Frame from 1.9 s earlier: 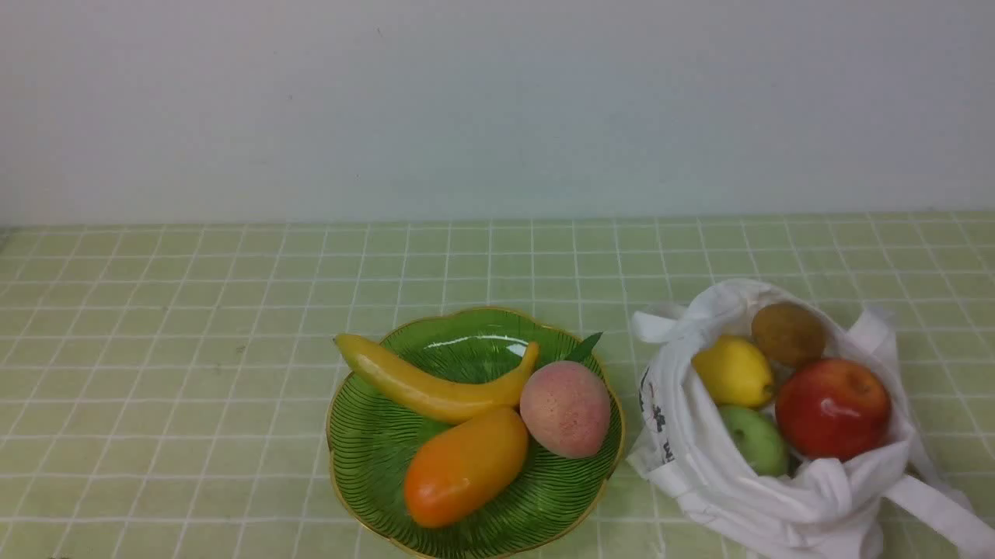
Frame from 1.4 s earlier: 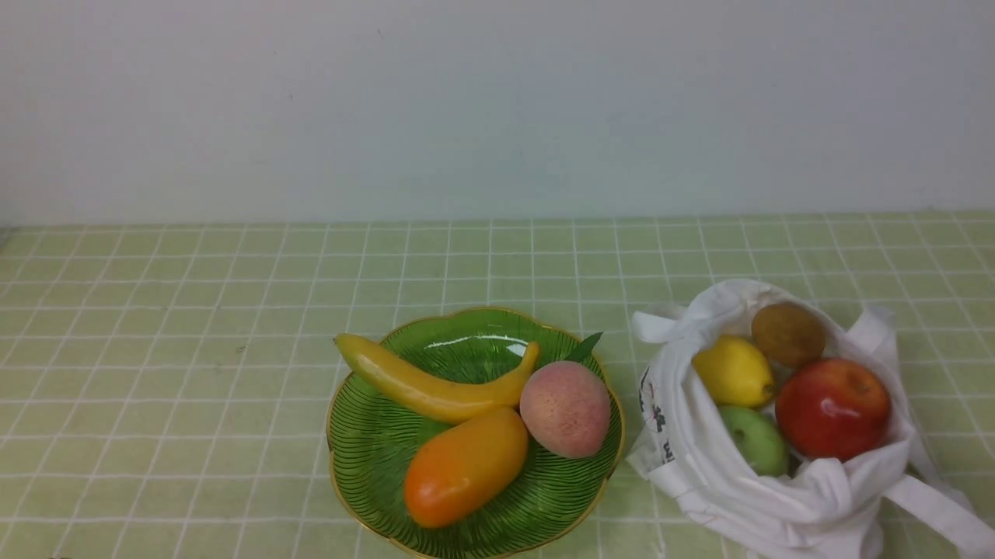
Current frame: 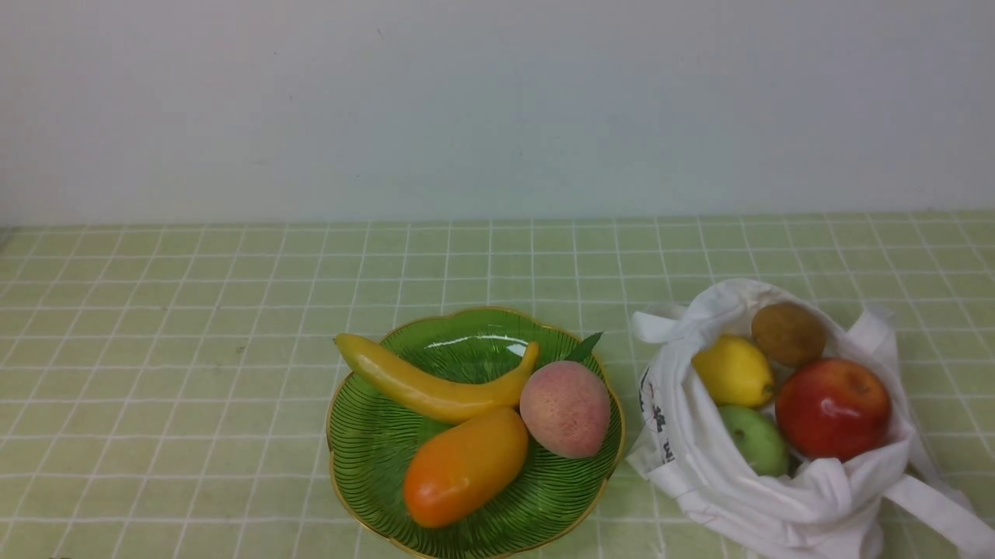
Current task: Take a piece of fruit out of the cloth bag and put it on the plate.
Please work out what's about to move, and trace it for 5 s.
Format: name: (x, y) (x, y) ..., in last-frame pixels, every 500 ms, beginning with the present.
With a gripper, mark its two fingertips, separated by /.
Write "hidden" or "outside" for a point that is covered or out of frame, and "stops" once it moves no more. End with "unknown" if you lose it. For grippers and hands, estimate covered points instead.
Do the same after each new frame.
brown kiwi: (788, 334) (788, 334) (788, 334) (788, 334) (788, 334) hidden (774, 334) (780, 321) (737, 286) (539, 349) (430, 398)
robot's right gripper: outside outside outside (993, 479)/(993, 479) (795, 353)/(833, 346) (758, 346)/(826, 331) (761, 353)/(813, 343) (775, 334)/(815, 323) (770, 299)/(813, 296) (500, 375)/(536, 355) (444, 434)/(500, 393)

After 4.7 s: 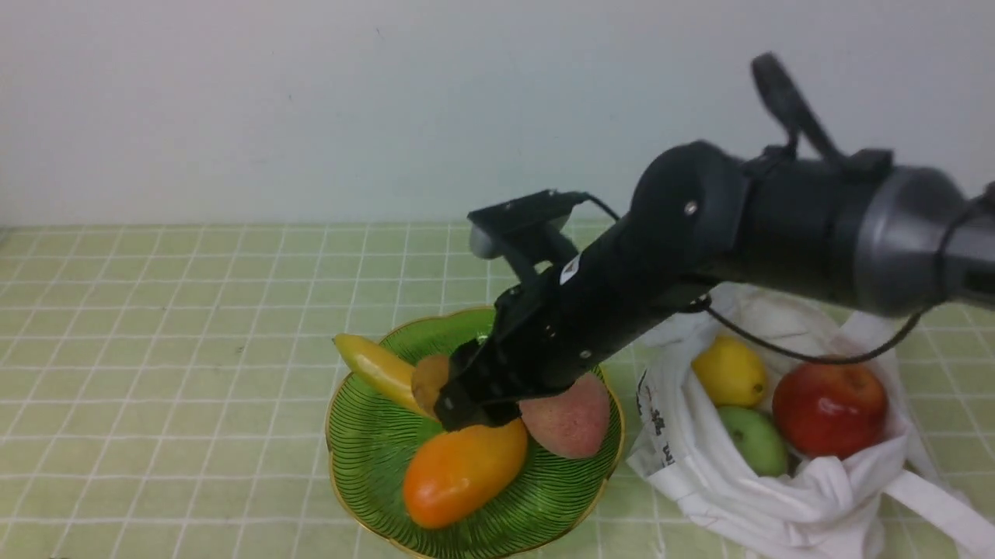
brown kiwi: (446, 385) (419, 406) (392, 427) (389, 439) (399, 443) stops
robot's right gripper: (451, 411)/(487, 389) (451, 449)/(508, 399) (492, 345)/(527, 312) (710, 232)/(710, 232) outside (969, 420)/(969, 420) (968, 421)/(968, 421) (981, 427)/(981, 427) outside outside outside

